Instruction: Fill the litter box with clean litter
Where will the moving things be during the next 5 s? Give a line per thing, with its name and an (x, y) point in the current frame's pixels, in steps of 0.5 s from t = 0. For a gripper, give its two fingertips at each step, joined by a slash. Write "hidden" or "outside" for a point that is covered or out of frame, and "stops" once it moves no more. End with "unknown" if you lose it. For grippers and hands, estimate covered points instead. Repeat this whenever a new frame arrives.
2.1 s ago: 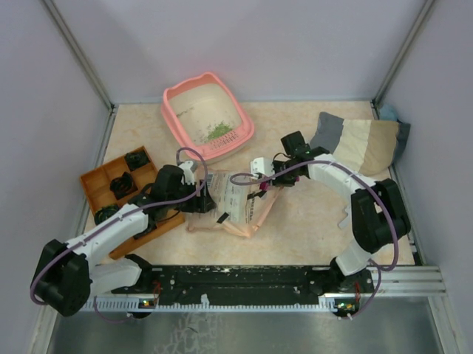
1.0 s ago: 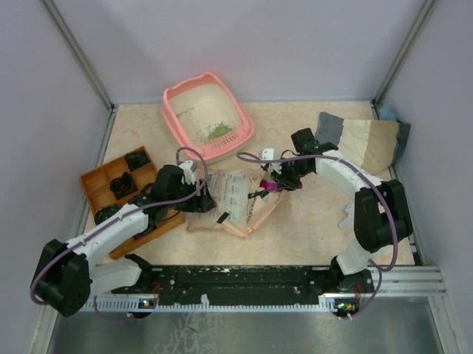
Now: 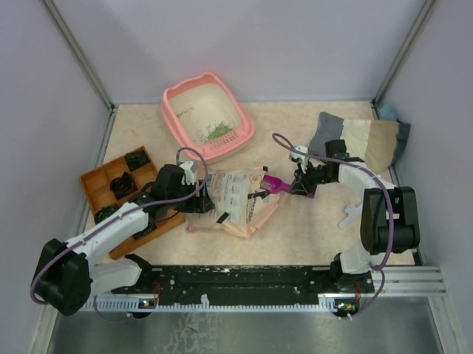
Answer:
magenta scoop: (286, 187) (286, 185) (287, 186) (291, 186) (295, 184) (296, 178) hidden hidden hidden hidden (236, 123)
robot's left gripper: (199, 205)/(214, 206) (199, 204)/(215, 205) (200, 205)/(215, 206) (201, 201)/(216, 202) (202, 199)/(216, 200) (198, 197)/(213, 199) (190, 186)/(208, 192) (185, 192)/(205, 200) (160, 183)/(184, 188) (148, 182)/(173, 184) (146, 182)/(172, 183)
robot's right gripper: (288, 191)/(290, 188) (287, 189)/(289, 185) (290, 189)/(292, 186) (295, 191)/(297, 188) (303, 191)/(305, 188) (304, 180)/(307, 176) (279, 150)/(282, 147) (262, 129)/(265, 125) (252, 125)/(254, 120) (248, 124)/(248, 119) (248, 121)/(247, 117)

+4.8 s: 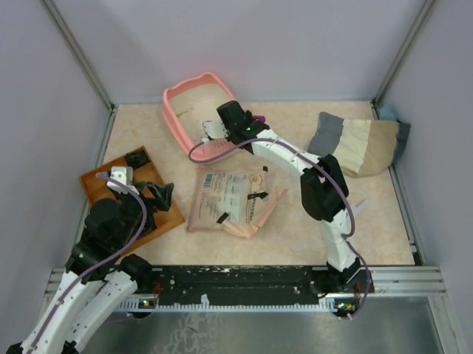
magenta scoop: (236, 123) hidden hidden hidden hidden (361, 189) (349, 194) (342, 195) stops
robot's left gripper: (147, 182)/(172, 183) (146, 182)/(171, 183) (151, 183)/(176, 185) (180, 185)/(198, 193) (203, 197)/(216, 205) (218, 206)/(230, 216) (222, 207)/(235, 217) (228, 207)/(240, 217) (245, 206)/(258, 216) (260, 212)/(271, 223) (261, 216)/(261, 216)
robot's right gripper: (248, 120)/(247, 115) (249, 125)/(249, 120) (273, 129)/(276, 125) (299, 163)/(304, 162) (329, 178)/(335, 180) (354, 194)/(358, 197) (340, 200)/(344, 204) (327, 201)/(334, 208) (327, 192)/(342, 204) (322, 182)/(338, 192) (313, 180)/(327, 188)

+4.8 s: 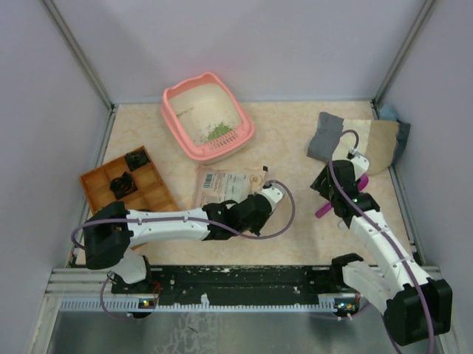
robot's left gripper: (263, 217)/(265, 219) (252, 212)/(252, 212) (239, 213)/(239, 213) (228, 218)/(228, 218) (234, 218)/(234, 218) (236, 221)/(236, 221) (238, 227)/(238, 227) (236, 227)/(236, 227) (215, 226)/(215, 226) (214, 232)/(214, 232) (212, 234)/(212, 234)
robot's right gripper: (317, 181)/(332, 190) (302, 182)/(315, 189) (283, 182)/(293, 186) (270, 184)/(280, 190) (262, 187)/(271, 194) (257, 183)/(266, 192) (264, 180)/(273, 189) (268, 189)/(268, 190) (270, 179)/(279, 184) (275, 196)/(281, 199) (260, 183)/(265, 187)

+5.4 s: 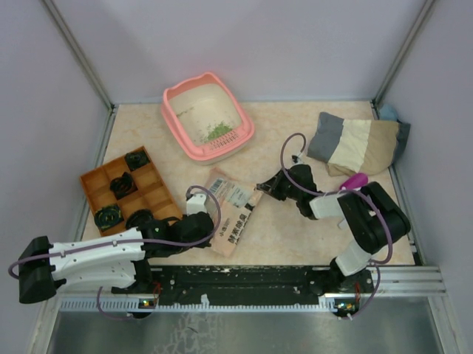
peach printed litter bag: (228, 210) (231, 212) (234, 211) (234, 208) (234, 208) (237, 207) (244, 202) (252, 196) (258, 196) (254, 196) (252, 196)
robot's left gripper: (211, 235)/(211, 235) (212, 233)/(220, 235) (248, 218)/(257, 226) (246, 240)/(255, 253) (236, 236)/(246, 245) (241, 239)/(241, 239) (247, 217)/(247, 217) (245, 209)/(245, 209) (240, 208)/(240, 208) stops
robot's right gripper: (260, 186)/(260, 186) (269, 190)/(269, 190) (272, 190)/(273, 191) (274, 191)/(275, 191) (276, 193)/(276, 193) (280, 195)/(281, 195) (295, 176)/(295, 177) (299, 173)/(299, 173) (288, 161)/(296, 162) (277, 193)/(279, 180) (272, 209)/(272, 196)

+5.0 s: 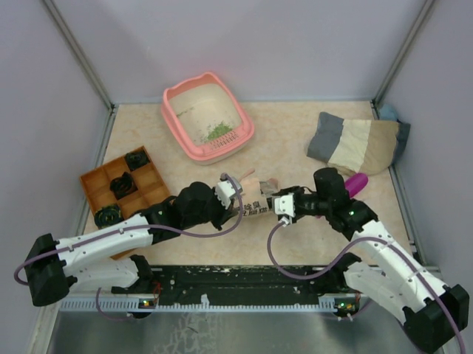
peach printed litter bag: (252, 196) (251, 196) (249, 195) (246, 199) (243, 203) (242, 206) (244, 206) (245, 208) (245, 208) (244, 206) (243, 204)
robot's left gripper: (237, 211)/(237, 211) (237, 211)/(237, 211) (236, 207)/(236, 207) (228, 189)/(228, 189) (236, 171)/(244, 183) (241, 193)/(247, 205) (249, 212)/(258, 229) (246, 216)/(257, 232) (238, 213)/(250, 230) (251, 219)/(263, 237) (253, 228)/(253, 229)
robot's right gripper: (272, 208)/(272, 195) (273, 211)/(271, 200) (272, 203)/(271, 203) (268, 186)/(268, 185) (269, 191)/(269, 190) (270, 193)/(270, 192) stops

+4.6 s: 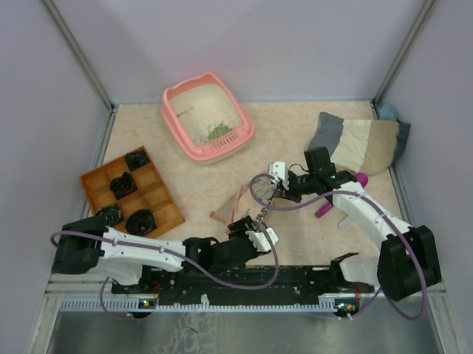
peach printed litter bag: (243, 205) (243, 204) (245, 198) (245, 193) (246, 192) (241, 199) stops
robot's left gripper: (250, 220)/(261, 237) (252, 227)/(252, 227) (235, 200)/(235, 200) (233, 200)/(233, 200) (225, 190)/(225, 190) (220, 195)/(220, 195) stops
robot's right gripper: (273, 195)/(273, 194) (273, 195)/(273, 194) (273, 177)/(273, 170) (274, 178)/(274, 170) (280, 158)/(280, 158) (285, 153)/(286, 152) (313, 160)/(319, 162) (349, 185)/(355, 191) (363, 204)/(369, 214) (358, 208)/(364, 221) (360, 202)/(365, 215)

